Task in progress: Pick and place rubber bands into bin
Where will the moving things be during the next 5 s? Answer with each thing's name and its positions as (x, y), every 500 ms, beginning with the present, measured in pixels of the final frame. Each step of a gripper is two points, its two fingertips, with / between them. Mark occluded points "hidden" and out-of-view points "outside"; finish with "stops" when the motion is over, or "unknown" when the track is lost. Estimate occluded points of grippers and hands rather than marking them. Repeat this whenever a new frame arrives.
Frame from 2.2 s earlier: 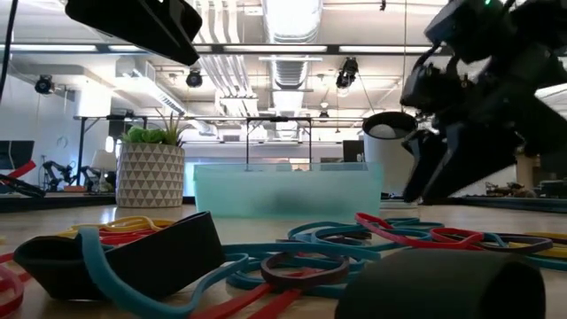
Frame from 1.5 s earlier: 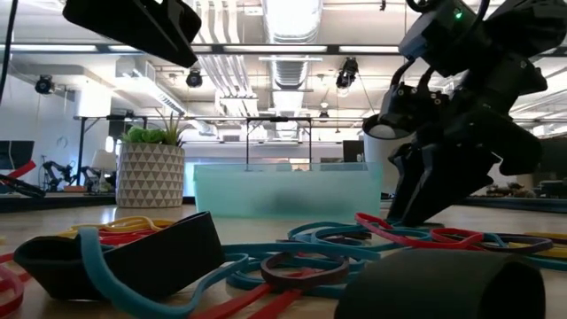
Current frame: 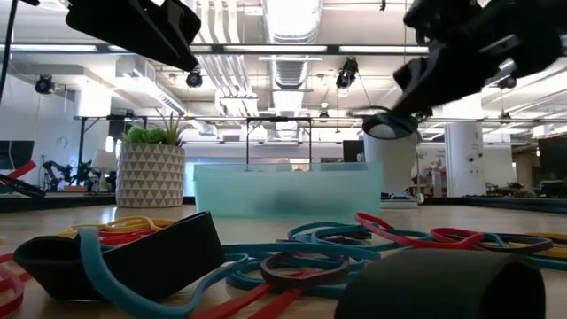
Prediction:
teal rubber band: (374, 113) (346, 134) (321, 153) hidden hidden hidden hidden hidden hidden hidden hidden
yellow rubber band: (138, 223) (138, 223) (138, 223) (138, 223) (138, 223) (138, 223) (138, 223) (139, 224) (150, 200) (190, 163) (243, 130)
robot's left gripper: (194, 66)/(178, 60) (198, 61)/(182, 54) (192, 72)/(176, 66) (191, 90)/(176, 87) (164, 132)/(150, 129) (150, 201)/(135, 206) (148, 212)/(133, 218) (143, 220)/(135, 224) (148, 202)/(148, 202) (214, 85)/(214, 85) (261, 80)/(261, 80)
robot's right gripper: (392, 116)/(392, 116) (338, 99)/(338, 99) (332, 151)/(332, 151) (337, 153)/(339, 151) (352, 99)/(346, 101) (373, 72)/(364, 75) (382, 91)/(375, 93) (381, 93)/(376, 94) stops

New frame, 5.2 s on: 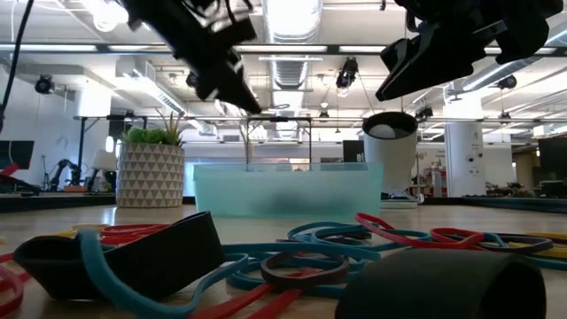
yellow rubber band: (264, 116) (265, 153) hidden hidden hidden hidden hidden hidden hidden hidden hidden
robot's left gripper: (260, 113)/(260, 113) (262, 156)/(262, 156) (262, 158)/(262, 161) (241, 137)/(237, 136) (222, 109)/(213, 105) (210, 127)/(200, 124) stops
robot's right gripper: (385, 98)/(380, 99) (386, 101)/(381, 102) (387, 102)/(382, 103) (398, 119)/(393, 120) (408, 107)/(399, 111) (391, 196)/(381, 199) (372, 195)/(362, 198) (372, 210)/(362, 212) (367, 212)/(357, 213) stops

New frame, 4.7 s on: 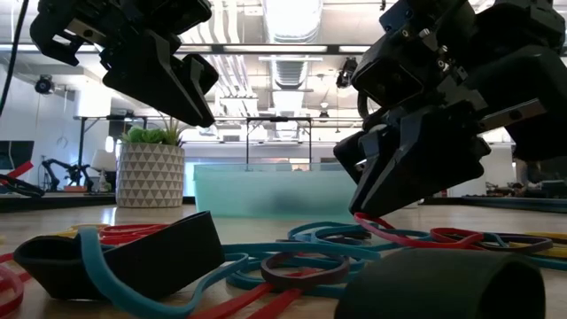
red rubber band: (418, 233) (420, 235) (418, 232) (407, 184) (381, 130) (338, 78) (315, 134) hidden hidden hidden hidden
robot's left gripper: (210, 124)/(200, 121) (210, 125)/(200, 122) (210, 125)/(199, 123) (209, 126)/(199, 123) (209, 126)/(199, 123) (210, 126)/(199, 123) (210, 125)/(199, 123) (209, 126)/(199, 123) (171, 159)/(160, 157) (110, 193)/(96, 192) (87, 234)/(70, 236)
robot's right gripper: (364, 213)/(356, 214) (372, 223)/(364, 224) (361, 222)/(361, 222) (357, 144)/(357, 144) (361, 16)/(361, 16) (330, 13)/(330, 13) (313, 97)/(313, 97) (312, 131)/(313, 130) (340, 103)/(331, 107) (364, 87)/(352, 92) (364, 91)/(356, 95)

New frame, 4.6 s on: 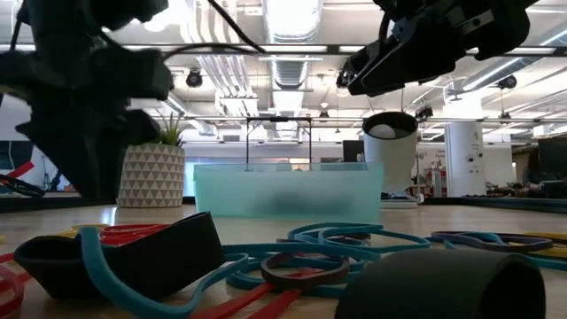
yellow rubber band: (78, 234) (67, 236) (56, 238) (52, 239) (58, 238) (80, 233) (109, 228) (130, 228) (151, 228) (159, 228) (159, 228)
robot's left gripper: (107, 201)/(92, 201) (85, 233)/(68, 235) (60, 259)/(36, 260) (54, 298)/(37, 303) (71, 290)/(71, 290) (119, 229)/(119, 229) (125, 198)/(125, 199) (160, 132)/(160, 132) (191, 60)/(191, 60) (140, 193)/(140, 193) (138, 218)/(138, 218)
robot's right gripper: (363, 87)/(352, 92) (364, 92)/(356, 95) (366, 95)/(358, 98) (367, 97)/(359, 100) stops

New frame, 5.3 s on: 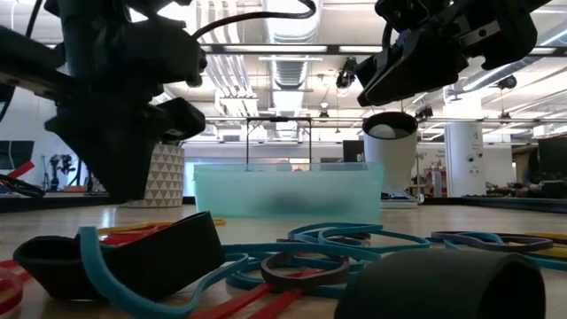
yellow rubber band: (159, 228) (159, 228) (159, 228) (161, 228) (163, 217) (169, 191) (170, 184) (181, 188) (169, 177) (162, 181) hidden
red rubber band: (138, 234) (138, 234) (138, 234) (139, 234) (144, 221) (155, 189) (161, 180) (177, 184) (174, 189) (158, 232) (159, 233)
robot's left gripper: (133, 201)/(126, 201) (129, 210)/(109, 209) (117, 238)/(95, 238) (105, 241)/(103, 241) (114, 208)/(114, 208) (138, 139)/(138, 139) (134, 147)/(134, 147) (160, 123)/(160, 123) (162, 144)/(162, 144) (176, 124)/(176, 124) outside

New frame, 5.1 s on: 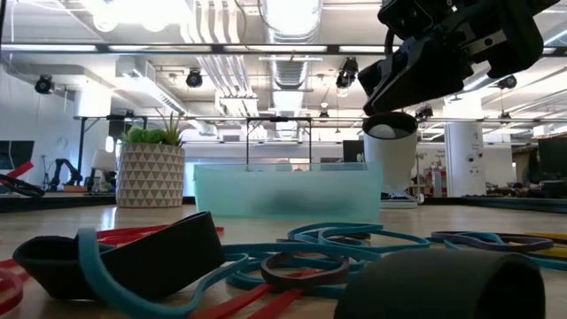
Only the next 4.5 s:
red rubber band: (159, 233) (159, 233) (159, 233) (159, 233) (159, 233) (159, 233) (160, 232) (167, 226) (195, 186) (241, 100)
robot's left gripper: outside (266, 65)/(266, 65) (277, 142)/(277, 142) (262, 135)/(261, 139) (203, 130)/(187, 124) (173, 218)/(153, 216) (169, 236)/(152, 235) (172, 242)/(168, 243) (201, 162)/(201, 162) (249, 57)/(249, 57)
robot's right gripper: (374, 111)/(368, 113) (374, 111)/(368, 113) (375, 113)/(369, 115) (384, 126)/(378, 128) (384, 134)/(378, 135) stops

